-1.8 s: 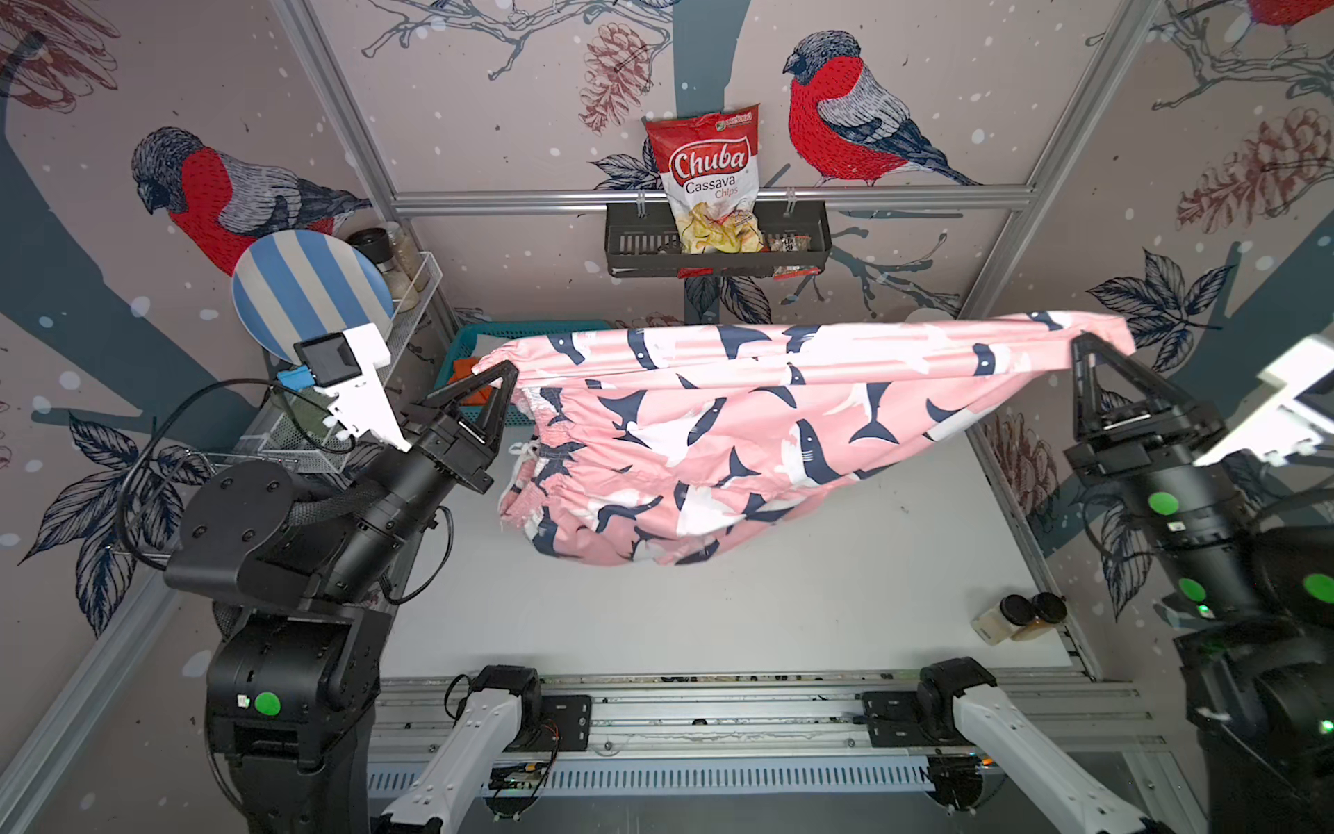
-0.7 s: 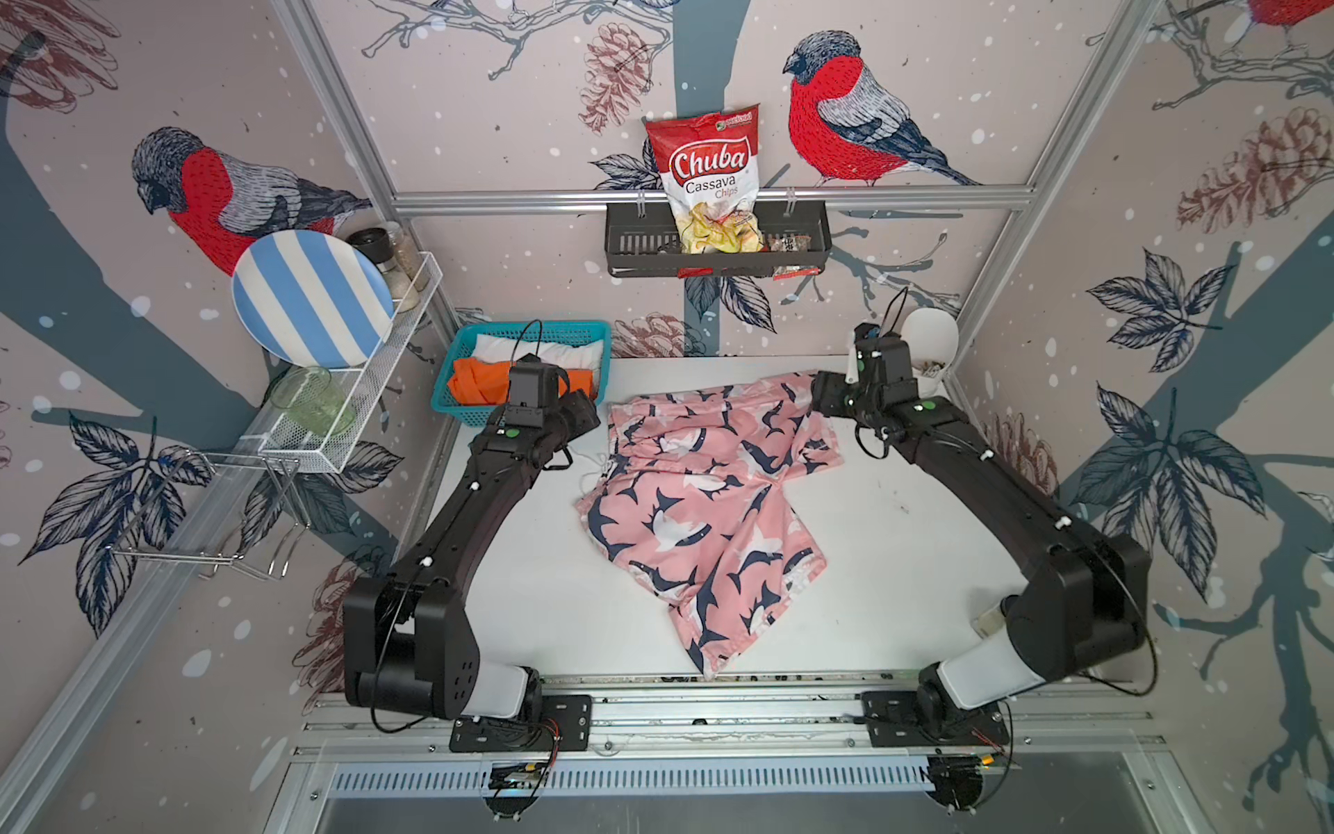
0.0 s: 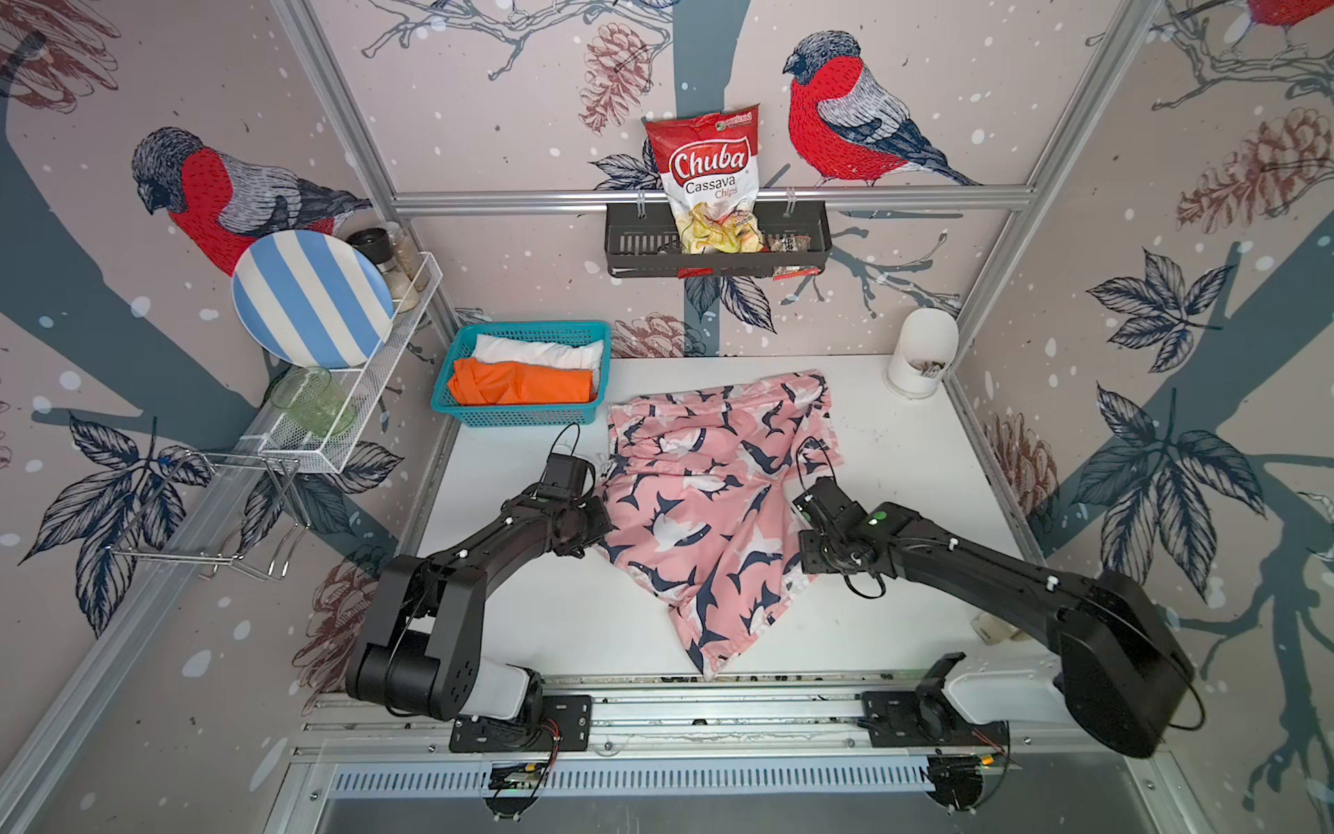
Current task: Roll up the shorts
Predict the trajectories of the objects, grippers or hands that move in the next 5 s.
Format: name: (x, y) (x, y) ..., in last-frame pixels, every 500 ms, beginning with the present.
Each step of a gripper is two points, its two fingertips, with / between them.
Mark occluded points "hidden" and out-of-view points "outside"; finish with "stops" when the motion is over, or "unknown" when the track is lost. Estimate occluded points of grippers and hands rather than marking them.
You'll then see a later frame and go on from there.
pink shark-print shorts: (713, 502) (713, 502) (713, 502) (713, 502) (714, 502) (715, 502) (721, 498) (738, 488) (744, 484) stops
robot's left gripper: (599, 530)/(602, 529) (595, 528)/(597, 526) (590, 528)/(592, 527) (590, 527)/(591, 526) (586, 531)/(588, 530) (584, 532)/(585, 531) (584, 533)/(585, 532) (582, 537)/(583, 537) (609, 523)/(630, 514) (636, 524)/(636, 524) (617, 551)/(618, 550)
robot's right gripper: (804, 554)/(837, 552) (797, 558)/(812, 557) (805, 541)/(813, 541) (798, 557)/(813, 557) (810, 538)/(818, 538) (821, 537)/(829, 538) (814, 546)/(815, 546) (859, 493)/(861, 494) (866, 481)/(867, 481) (869, 479)/(871, 480) (869, 437)/(870, 437)

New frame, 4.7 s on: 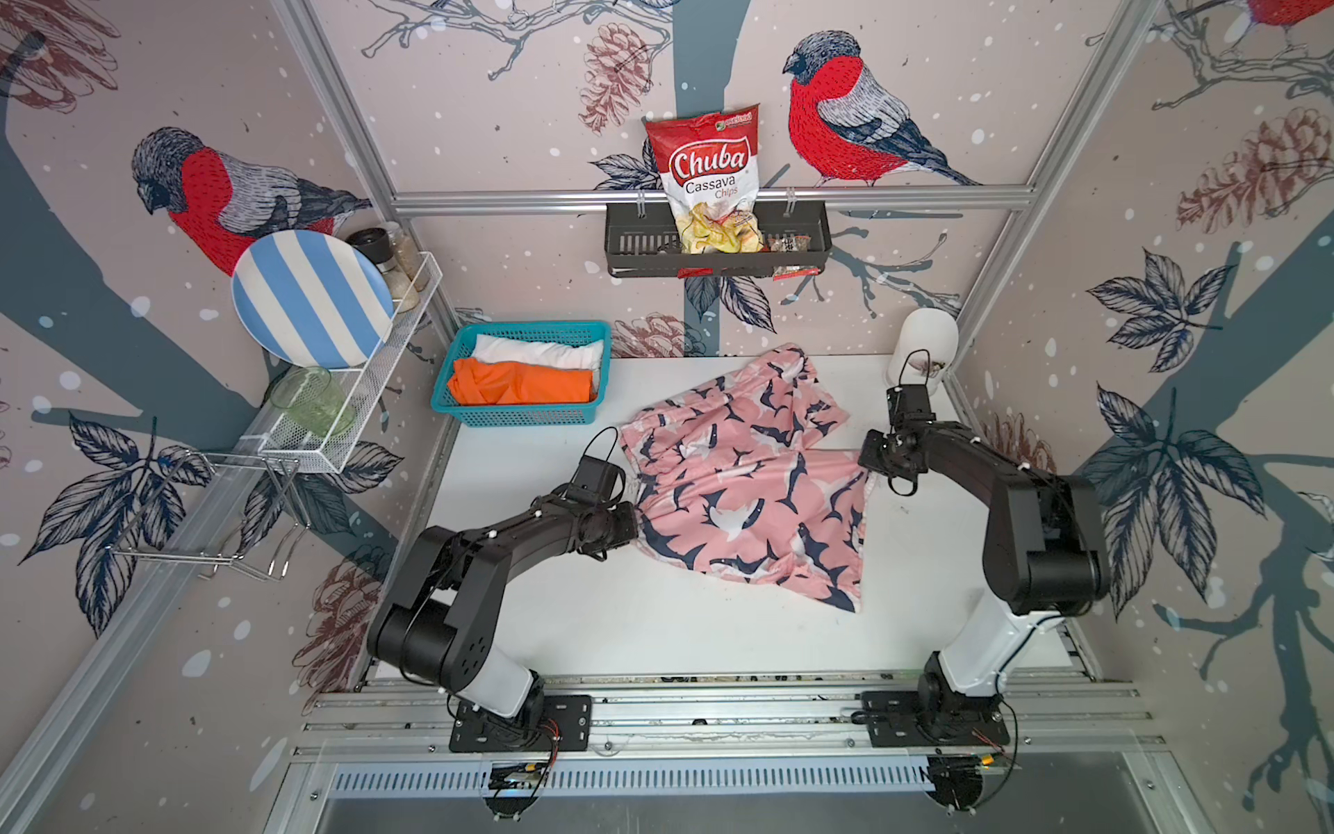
pink shark-print shorts: (748, 477) (745, 477) (741, 476) (740, 475) (738, 461) (767, 434) (796, 387) (813, 359) (802, 391) (776, 466) (759, 496)
robot's left gripper: (628, 533)/(629, 533) (614, 557)/(615, 557) (610, 541)/(611, 540) (606, 536)/(607, 536) (605, 520)/(606, 520) (593, 416)/(593, 416) (603, 347)/(604, 346) (625, 246)/(625, 246) (615, 460)/(615, 460) (620, 531)/(620, 531) (616, 496)/(616, 496)
robot's right gripper: (874, 461)/(875, 462) (860, 433)/(873, 438) (858, 496)/(896, 520) (844, 572)/(862, 589) (888, 526)/(889, 527) (981, 382)/(982, 382) (1012, 293)/(1013, 293) (1117, 224)/(1117, 225) (1001, 424)/(1002, 425) (927, 431)/(928, 432) (865, 405)/(866, 406)

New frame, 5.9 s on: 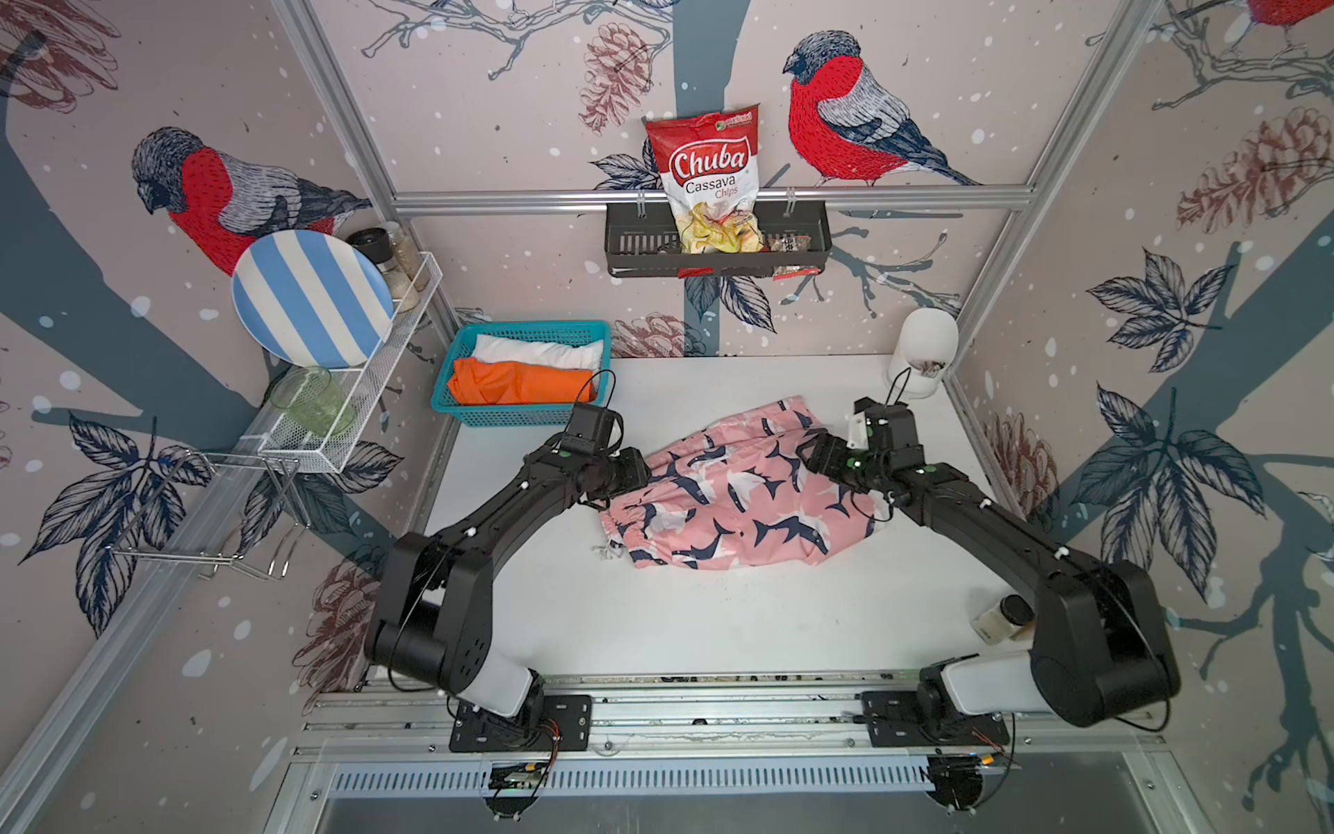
pink shark-print shorts: (740, 494) (738, 490) (734, 519) (732, 523) (732, 523) (732, 524) (734, 525) (716, 525) (698, 525) (690, 529) (688, 534)
robot's left gripper: (630, 480)/(651, 473) (636, 513)/(655, 509) (698, 604)/(720, 601) (682, 515)/(706, 509) (669, 456)/(692, 451) (683, 434)/(705, 429) (690, 418)/(690, 418) (638, 438)/(638, 438) (623, 430)/(623, 430) (597, 433)/(615, 428) (594, 472)/(607, 468)
robot's right gripper: (798, 451)/(826, 465) (800, 472)/(815, 483) (735, 434)/(746, 438) (758, 479)/(782, 480) (713, 608)/(743, 604) (753, 631)/(755, 631) (764, 597)/(765, 598) (742, 622)/(744, 622) (715, 602)/(716, 602) (667, 621)/(688, 616) (668, 554)/(695, 550)

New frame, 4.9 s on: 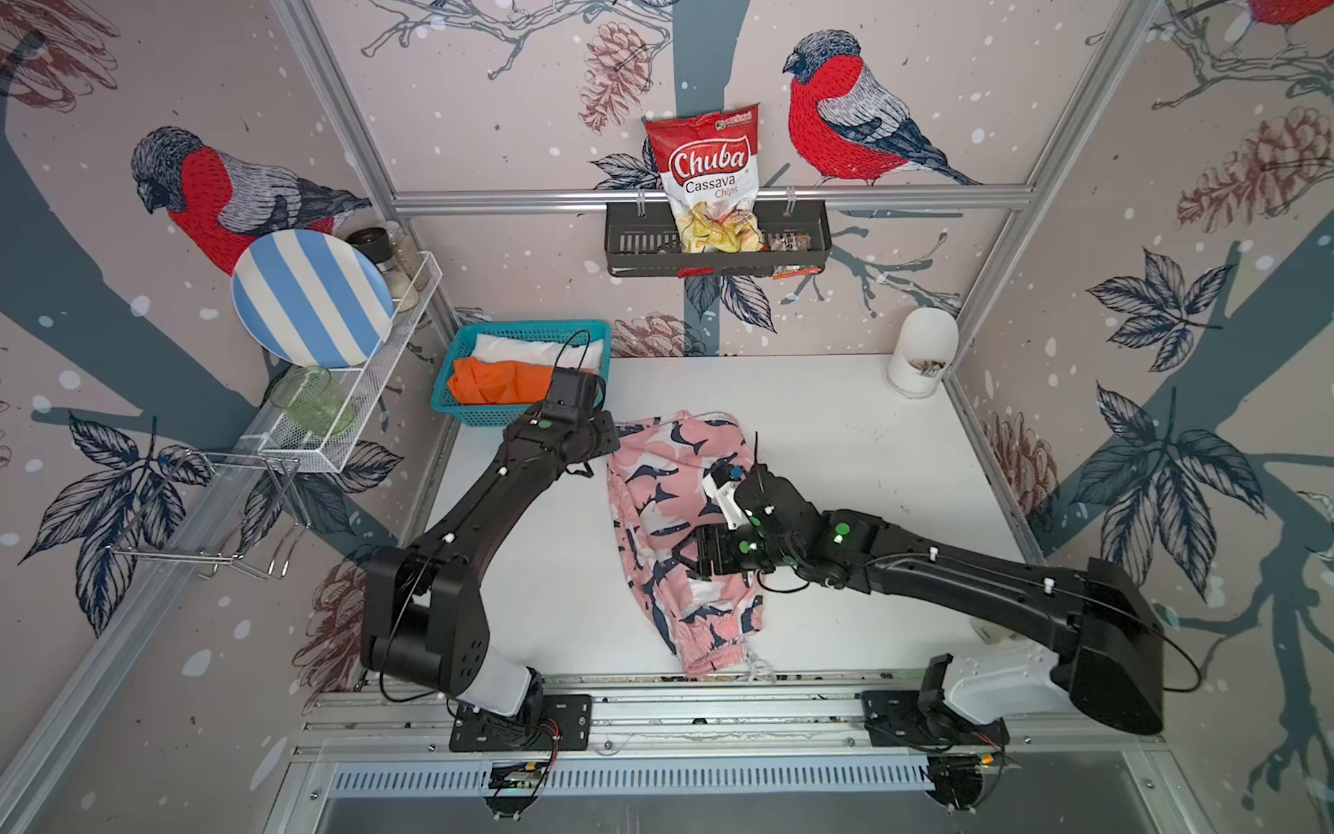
pink shark-print shorts: (688, 534) (690, 534) (690, 534) (691, 533) (694, 533) (696, 532) (703, 517) (711, 498) (715, 490) (715, 479) (718, 471)
robot's left gripper: (592, 442)/(610, 436) (605, 565)/(611, 563) (615, 550)/(615, 550) (644, 516)/(644, 516) (730, 579)/(730, 579) (726, 604)/(726, 604) (683, 549)/(683, 549) (630, 530)/(630, 530) (652, 564)/(652, 564) (648, 582)/(648, 582) (677, 594)/(677, 594)
robot's right gripper: (673, 555)/(702, 551) (640, 564)/(649, 562) (634, 559)/(639, 558) (722, 468)/(723, 468) (749, 428)/(763, 433) (735, 436)/(736, 436) (800, 474)/(800, 474) (830, 464)/(845, 470) (829, 478)/(858, 491) (825, 437)/(826, 438) (836, 441)/(837, 442)

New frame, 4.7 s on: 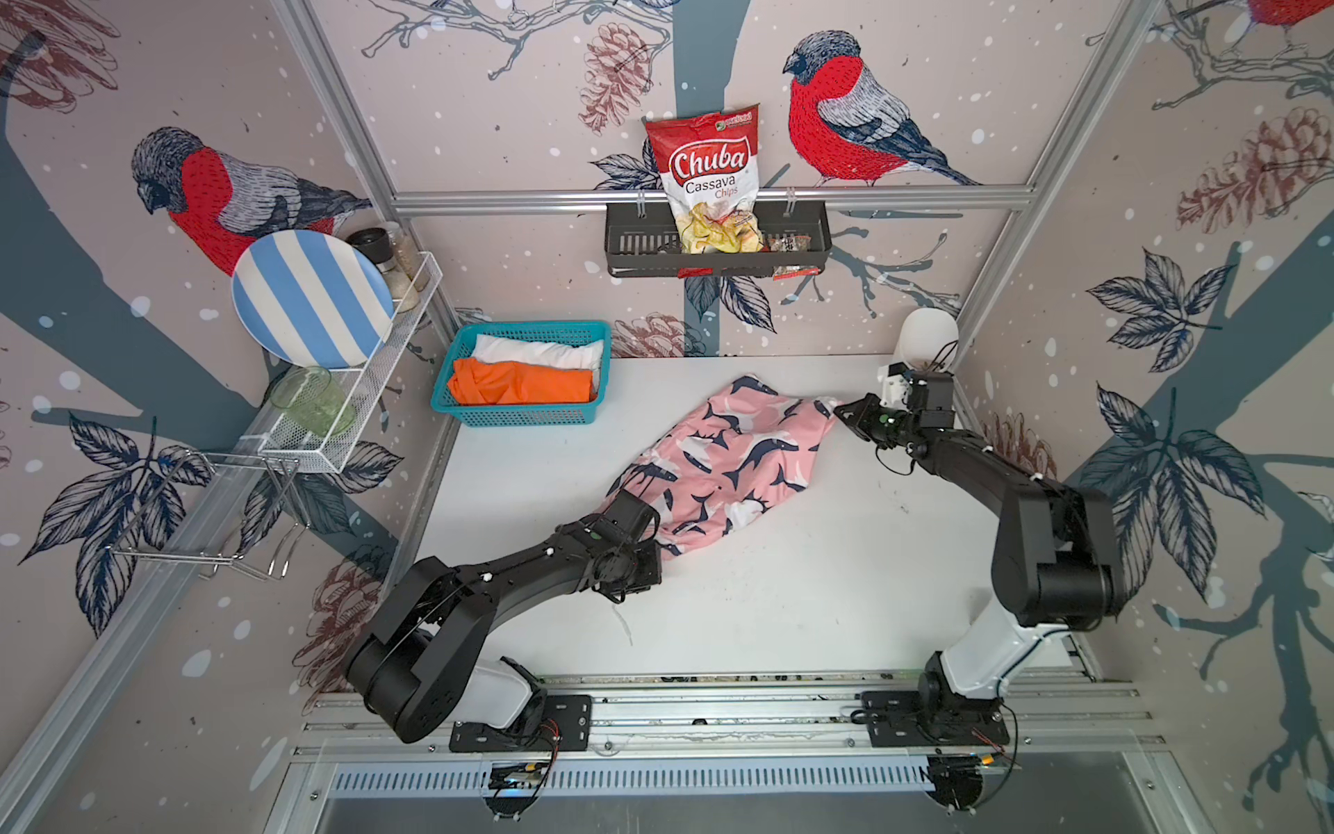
robot's left gripper: (650, 583)/(650, 583) (699, 567)/(699, 567) (649, 491)/(649, 491) (687, 563)/(687, 563) (670, 568)/(692, 564) (698, 553)/(699, 553) (672, 570)/(672, 570) (649, 561)/(649, 561) (655, 556)/(655, 556) (659, 553)/(659, 553) (630, 527)/(655, 522)
robot's right gripper: (835, 412)/(836, 413) (841, 414)/(857, 425) (745, 489)/(763, 492) (753, 471)/(763, 474) (754, 504)/(774, 506) (763, 514)/(782, 515) (761, 528)/(783, 524) (739, 584)/(761, 529) (746, 593)/(738, 543) (714, 575)/(711, 564) (682, 565)/(683, 562)

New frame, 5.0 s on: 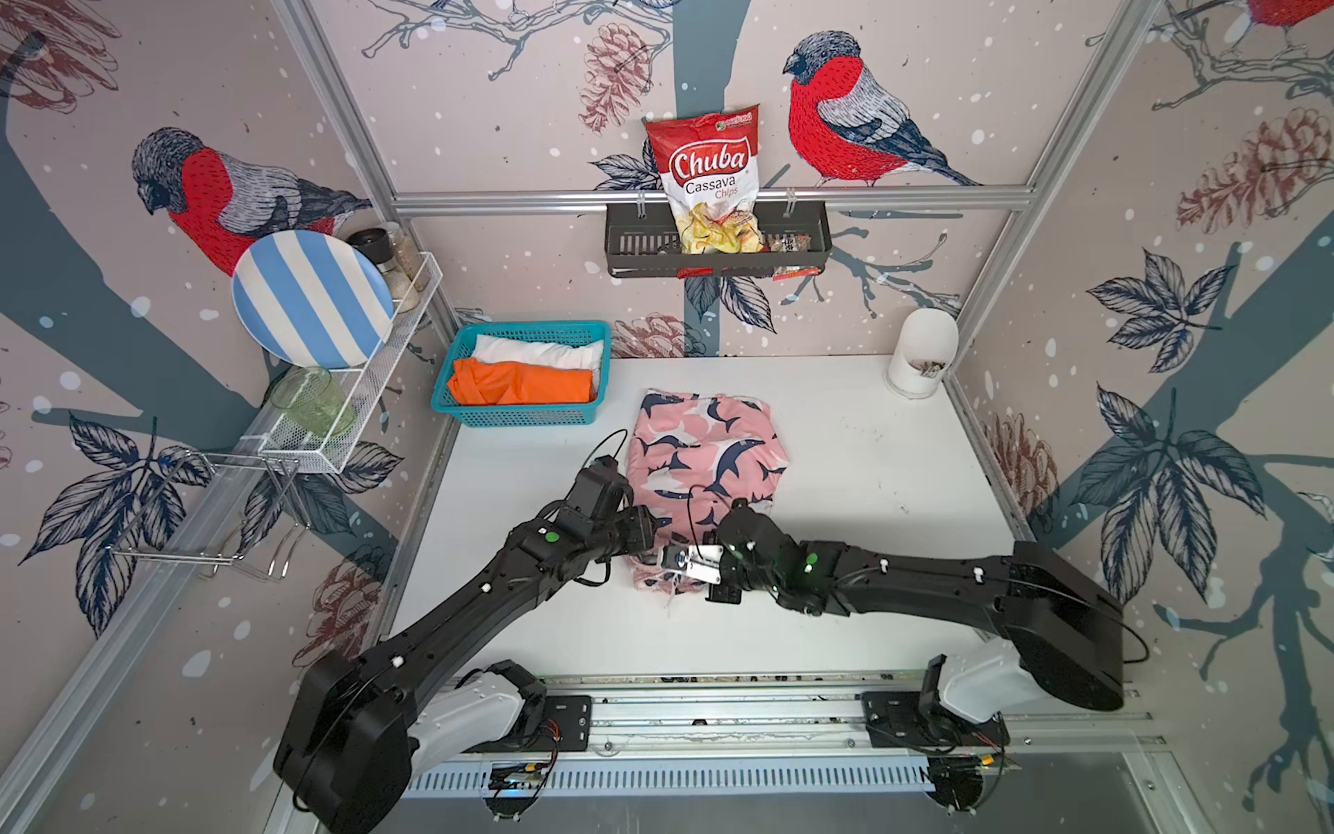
robot's left gripper: (630, 527)/(655, 522) (627, 541)/(654, 535) (648, 537)/(676, 532) (644, 542)/(668, 539) (641, 541)/(667, 537) (637, 545)/(663, 540) (630, 551)/(660, 543) (626, 563)/(662, 541) (641, 545)/(642, 545) stops
robot's right gripper: (682, 565)/(683, 562) (691, 552)/(693, 551) (696, 549)/(698, 549) (696, 536)/(727, 513) (697, 546)/(711, 523) (683, 562)/(699, 534) (702, 535)/(703, 534) (688, 568)/(688, 568) (677, 542)/(687, 538) (680, 611)/(701, 555) (689, 578)/(691, 559)

